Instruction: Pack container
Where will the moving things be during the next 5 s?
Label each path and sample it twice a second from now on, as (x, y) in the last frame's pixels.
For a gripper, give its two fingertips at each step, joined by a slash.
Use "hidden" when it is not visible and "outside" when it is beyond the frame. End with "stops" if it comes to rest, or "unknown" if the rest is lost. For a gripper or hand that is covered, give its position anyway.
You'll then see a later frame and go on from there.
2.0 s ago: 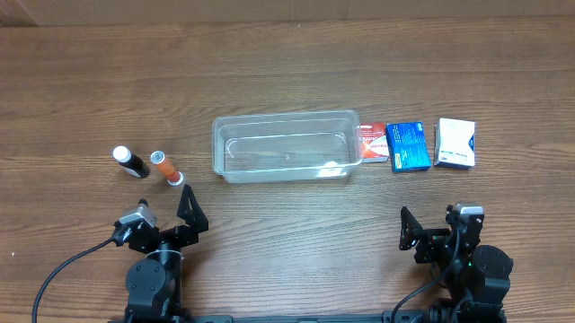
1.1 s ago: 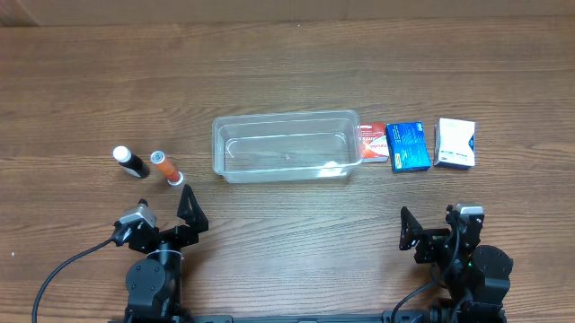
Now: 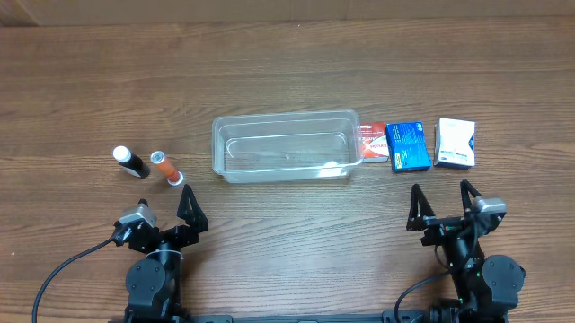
white box: (455, 143) (455, 143) (455, 143) (455, 143) (431, 141) (373, 136) (328, 136) (328, 149) (323, 151) stops
blue box: (408, 146) (408, 146) (408, 146) (408, 146) (408, 146) hidden hidden (408, 146) (408, 146) (408, 146) (404, 130)
robot's right gripper: (416, 186)/(461, 183) (421, 153)/(458, 167) (441, 134)/(483, 153) (447, 124)/(488, 134) (436, 142)/(474, 153) (434, 113)/(464, 122) (316, 141)/(348, 141) (315, 143)/(352, 145) (402, 106)/(452, 118) (392, 137)/(432, 143) (400, 153)/(431, 158)

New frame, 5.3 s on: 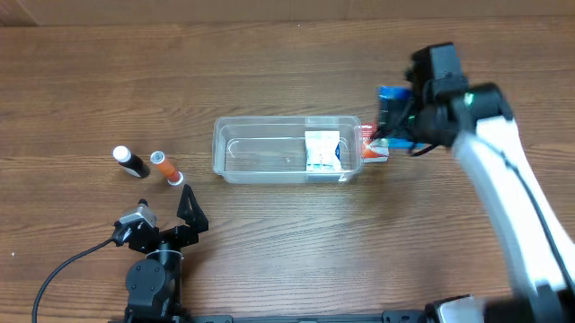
blue box: (401, 118) (302, 130) (287, 153) stops
red box: (373, 142) hidden (373, 142) (373, 142) (372, 143) (381, 143) (386, 143) (397, 138) (325, 145) (244, 153) (242, 155)
robot's right gripper: (378, 124)/(413, 127) (267, 145)/(302, 144) (273, 148)/(311, 147) (398, 83)/(445, 97) (358, 136)/(396, 141) (377, 147)/(413, 155) (368, 132)/(407, 127) (378, 146)/(406, 146) (286, 127)/(318, 123) (238, 150)/(266, 147) (234, 148)/(269, 149)

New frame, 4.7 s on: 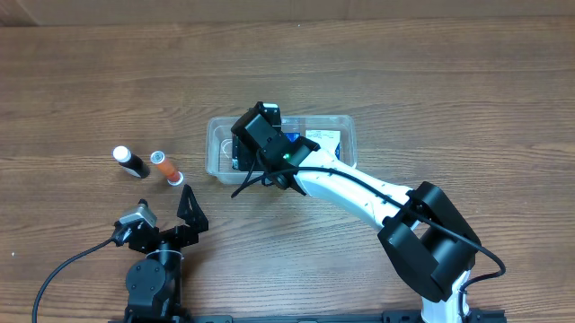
robot's right gripper: (237, 150)/(266, 149) (252, 143)/(287, 142) (425, 75)/(467, 100) (395, 74)/(435, 92) (245, 146)/(245, 146) (222, 166)/(222, 166) (223, 157)/(223, 157) (251, 147)/(251, 147) (267, 112)/(267, 111) (464, 61)/(504, 92) (463, 61)/(503, 92)

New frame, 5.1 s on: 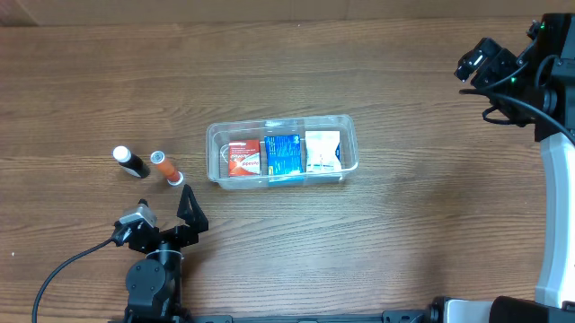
white box: (323, 151) (323, 151) (323, 151) (323, 151) (323, 151) (330, 151) (336, 152) stops
blue box: (284, 157) (284, 157) (284, 157) (284, 157) (284, 157) (292, 157) (300, 156) stops
red box: (244, 158) (244, 158) (244, 158) (244, 158) (244, 158) (255, 158) (266, 157) stops
orange tube: (167, 169) (167, 169) hidden hidden (167, 169) hidden hidden hidden hidden (174, 123) (211, 132)
robot's left gripper: (146, 201)/(187, 187) (146, 198)/(187, 185) (151, 138)/(205, 134) (227, 145)/(273, 147) (237, 157)/(237, 157) (232, 160)/(232, 160) (219, 136)/(260, 133) (128, 174)/(163, 159) (152, 167)/(176, 159) (153, 156)/(164, 153) (220, 137)/(231, 136)

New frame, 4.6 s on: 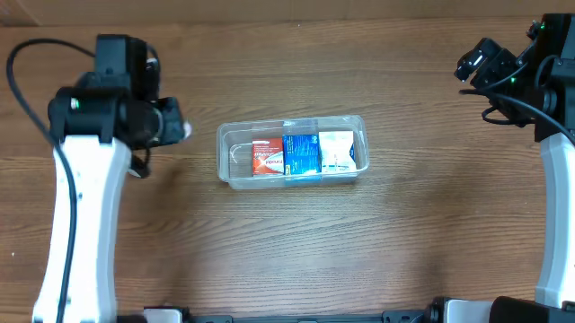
orange tube: (174, 123) (220, 134) (239, 139) (239, 138) (239, 138) (239, 138) (239, 138) hidden hidden hidden hidden
dark bottle with white cap: (131, 162) (131, 162) hidden hidden hidden (131, 162) (154, 167) (201, 164) (238, 161) stops
robot's left gripper: (161, 132)/(173, 129) (225, 141)/(235, 141) (226, 142)/(246, 142) (147, 147)/(200, 137) (105, 170)/(138, 148) (119, 158)/(131, 151) (142, 138)/(154, 133) (221, 148)/(233, 147) (232, 148)/(243, 147) (227, 150)/(246, 149) (141, 148)/(188, 135)

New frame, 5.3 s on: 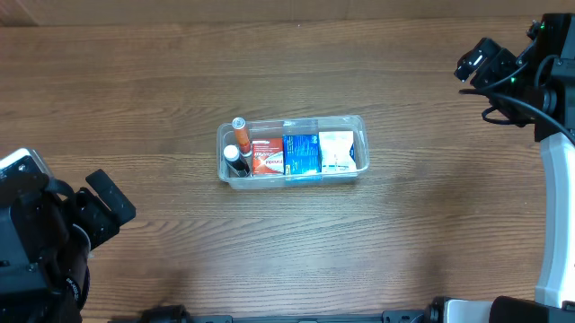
robot's left gripper: (49, 216)/(109, 178) (49, 216)/(108, 178) (49, 216)/(108, 178) (48, 217)/(107, 178) (48, 217)/(107, 178) (48, 217)/(107, 178) (48, 216)/(107, 178) (100, 124)/(162, 120) (170, 195)/(216, 203) (193, 200)/(234, 215) (198, 199)/(239, 216)
robot's right gripper: (462, 61)/(502, 92) (462, 61)/(502, 92) (460, 60)/(501, 91) (501, 96)/(549, 105) (459, 175)/(502, 167) (430, 174)/(466, 177) (424, 177)/(460, 183) stops

